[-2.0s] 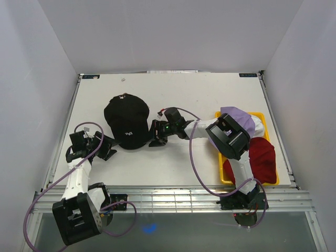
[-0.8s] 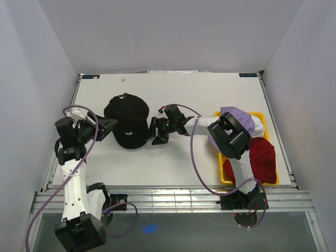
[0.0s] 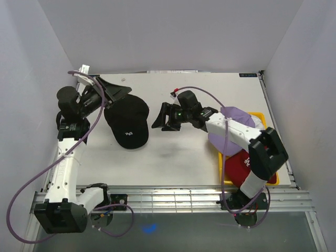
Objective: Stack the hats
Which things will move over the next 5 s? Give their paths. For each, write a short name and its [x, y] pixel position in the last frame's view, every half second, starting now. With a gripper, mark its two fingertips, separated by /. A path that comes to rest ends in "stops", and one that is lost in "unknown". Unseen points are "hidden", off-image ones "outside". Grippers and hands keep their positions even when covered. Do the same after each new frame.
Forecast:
purple LA cap: [232, 131] [232, 131] [232, 131] [232, 131] [233, 131] [236, 132] [240, 132] [242, 129] [242, 109] [208, 74] [154, 57]
robot's left gripper: [127, 92]/[130, 88] [157, 94]/[164, 91] [196, 130]/[204, 128] [205, 140]/[213, 137] [211, 138]/[217, 134] [217, 134]/[217, 134] [223, 129]/[223, 129] [226, 124]/[226, 124] [225, 106]/[225, 106] [188, 78]/[188, 78] [137, 70]/[137, 70]
robot's right gripper: [153, 126]/[162, 129] [214, 104]/[224, 110] [213, 107]/[224, 113] [210, 110]/[221, 115] [209, 112]/[220, 117] [208, 112]/[220, 116] [208, 110]/[220, 114] [213, 98]/[225, 102] [214, 91]/[226, 95] [202, 76]/[213, 81] [170, 83]/[176, 90]

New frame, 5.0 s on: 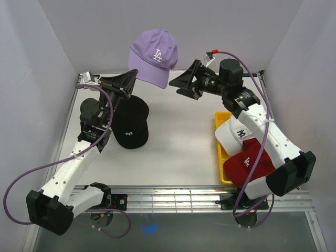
purple LA cap: [154, 57] [151, 66] [149, 65] [147, 65] [145, 66] [140, 71] [136, 77] [132, 82] [129, 87] [127, 91] [125, 95]
robot's left gripper: [137, 70]/[137, 70] [134, 76]/[133, 75] [133, 75]/[132, 75] [133, 80]/[133, 80] [129, 87]/[129, 86] [134, 97]/[133, 94] [129, 100]/[128, 96] [122, 100]/[120, 96] [119, 100]/[119, 100] [118, 107]/[118, 107] [118, 111]/[118, 111]
robot's right gripper: [170, 83]/[176, 90] [162, 79]/[165, 88] [161, 82]/[163, 92] [156, 84]/[156, 93] [156, 84]/[155, 85] [150, 88]/[150, 89] [149, 93]/[149, 93] [150, 94]/[150, 94] [148, 97]/[148, 97] [144, 104]/[144, 104] [143, 108]/[143, 108]

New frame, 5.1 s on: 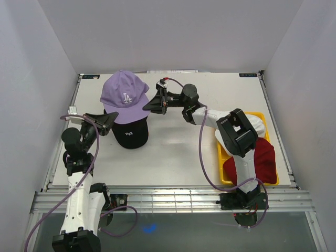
purple LA cap: [124, 97] [123, 102] [122, 105] [121, 101] [120, 97] [119, 102] [122, 112] [124, 117] [123, 119] stops
robot's left gripper: [118, 113]/[118, 113] [117, 119]/[117, 119] [116, 123]/[116, 123] [115, 117]/[115, 117] [114, 113]/[114, 113] [114, 120]/[114, 120] [116, 130]/[116, 130] [119, 135]/[119, 135] [115, 142]/[120, 136] [114, 143]/[120, 137] [109, 139]/[117, 130]
robot's right gripper: [142, 110]/[142, 110] [140, 116]/[140, 116] [139, 119]/[139, 119] [138, 113]/[138, 113] [138, 110]/[138, 110] [138, 116]/[138, 116] [140, 127]/[140, 127] [142, 132]/[142, 132] stops

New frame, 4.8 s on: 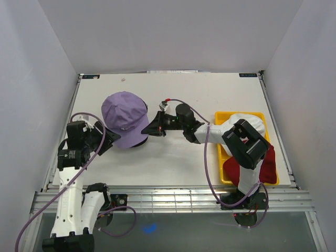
purple LA cap: [125, 119] [126, 120] [126, 120] [127, 121] [129, 122] [130, 123] [130, 125] [129, 126] [126, 128] [123, 131] [122, 130]
black cap: [127, 120] [127, 120] [127, 120] [127, 120] hidden hidden hidden hidden hidden [121, 131] [121, 131]
robot's left gripper: [112, 144]/[119, 136] [106, 125]/[114, 117] [104, 102]/[112, 94] [121, 96]/[131, 91] [125, 93]/[136, 89] [128, 92]/[138, 87] [130, 96]/[139, 92] [130, 97]/[140, 93] [130, 100]/[141, 95] [129, 102]/[141, 98] [128, 83]/[142, 78]
robot's right gripper: [142, 132]/[142, 132] [143, 133]/[143, 133] [143, 133]/[143, 133] [144, 133]/[144, 133] [145, 134]/[145, 134] [146, 135]/[146, 135] [146, 136]/[147, 138] [145, 136]/[148, 138] [148, 141]/[152, 143] [149, 138]/[155, 141] [152, 128]/[158, 131]

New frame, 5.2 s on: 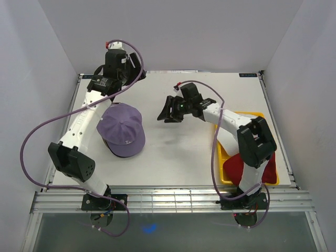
white NY cap: [240, 132] [240, 132] [240, 132] [240, 132] [240, 132] [240, 132] [240, 132] [241, 132] [243, 132] [244, 128] [243, 119]
robot's left gripper: [131, 77]/[144, 72] [150, 79]/[162, 74] [190, 119]/[201, 116] [206, 139]/[215, 135] [215, 136]/[223, 132] [215, 138]/[223, 134] [216, 137]/[223, 134] [217, 137]/[221, 135] [219, 136]/[221, 135] [223, 129]/[224, 129] [225, 116]/[225, 116]
robot's right gripper: [158, 118]/[165, 121] [217, 94]/[224, 99] [224, 98]/[232, 104] [222, 98]/[230, 104] [220, 98]/[228, 104] [220, 98]/[227, 103] [220, 99]/[227, 105] [219, 99]/[227, 105] [219, 99]/[227, 105] [220, 95]/[227, 101] [224, 85]/[231, 90]

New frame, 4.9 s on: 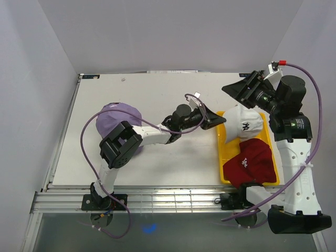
white NY cap: [243, 123] [237, 106] [217, 78] [196, 66] [182, 66] [177, 70] [177, 72] [177, 70] [180, 63] [173, 62] [150, 62]
robot's left gripper: [225, 120]/[225, 120] [221, 111]/[221, 110] [197, 84]/[197, 83] [175, 74]/[175, 74] [161, 75]/[160, 75] [157, 78]/[157, 77] [157, 80]/[156, 80] [156, 82]/[156, 82] [155, 84]/[155, 84] [161, 95]/[158, 89] [139, 82]/[140, 78]
robot's right gripper: [223, 87]/[230, 93] [224, 83]/[231, 89] [218, 87]/[225, 94] [196, 93]/[202, 102] [187, 92]/[190, 101] [181, 90]/[182, 99] [177, 89]/[178, 98] [177, 87]/[177, 95] [182, 80]/[182, 80] [175, 80]/[175, 80] [166, 70]/[166, 70]

